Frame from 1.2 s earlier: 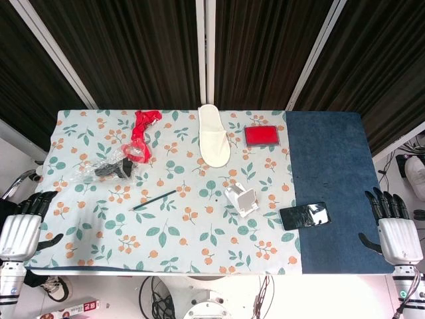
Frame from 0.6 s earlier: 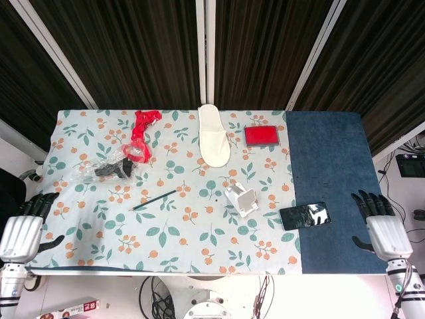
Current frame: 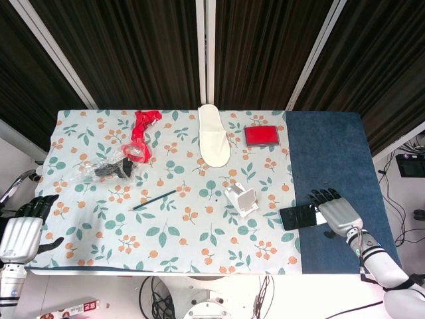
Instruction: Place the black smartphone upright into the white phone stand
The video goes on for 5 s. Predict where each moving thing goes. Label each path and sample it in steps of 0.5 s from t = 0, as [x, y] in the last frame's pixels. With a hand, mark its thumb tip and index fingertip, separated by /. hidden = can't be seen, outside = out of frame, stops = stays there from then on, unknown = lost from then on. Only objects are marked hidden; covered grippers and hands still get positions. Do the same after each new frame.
black smartphone: [305, 216] [305, 216] [305, 216] [304, 216] [305, 213] [303, 206] [294, 192] [276, 185] [259, 187] [251, 188] [247, 190]
left robot hand: [63, 238]/[58, 195] [63, 239]/[58, 196] [62, 239]/[58, 197] [62, 239]/[57, 197] [62, 239]/[58, 197] [62, 240]/[57, 197] [62, 240]/[57, 197] [63, 238]/[58, 196] [62, 237]/[56, 194] [58, 234]/[50, 193] [54, 233]/[45, 191]
right robot hand: [325, 233]/[307, 195] [318, 230]/[303, 195] [315, 228]/[303, 199] [314, 227]/[302, 199] [315, 224]/[303, 197] [314, 217]/[301, 191] [311, 199]/[292, 175] [292, 180]/[268, 166] [272, 178]/[245, 177] [264, 178]/[236, 179] [259, 179]/[232, 181]

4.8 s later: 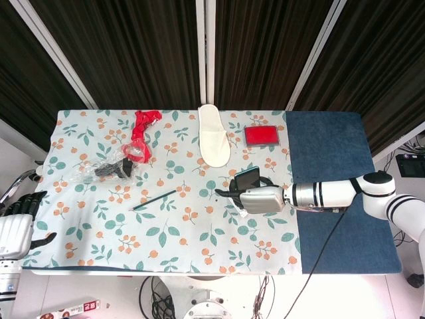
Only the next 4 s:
black smartphone: [248, 189] [247, 192] [247, 193] [245, 193] [244, 194] [242, 196] [248, 193] stops
left robot hand: [56, 233]/[46, 191] [52, 233]/[42, 191] [48, 234]/[37, 192] [46, 234]/[35, 192] [45, 235]/[35, 193] [46, 236]/[36, 194] [48, 236]/[37, 194] [48, 234]/[38, 193] [52, 234]/[42, 191]
right robot hand: [260, 178]/[232, 179] [258, 181]/[232, 184] [258, 183]/[230, 187] [256, 183]/[225, 190] [254, 185]/[221, 193] [253, 189]/[218, 196] [255, 188]/[218, 195] [264, 167]/[252, 160] [349, 205]/[353, 166]

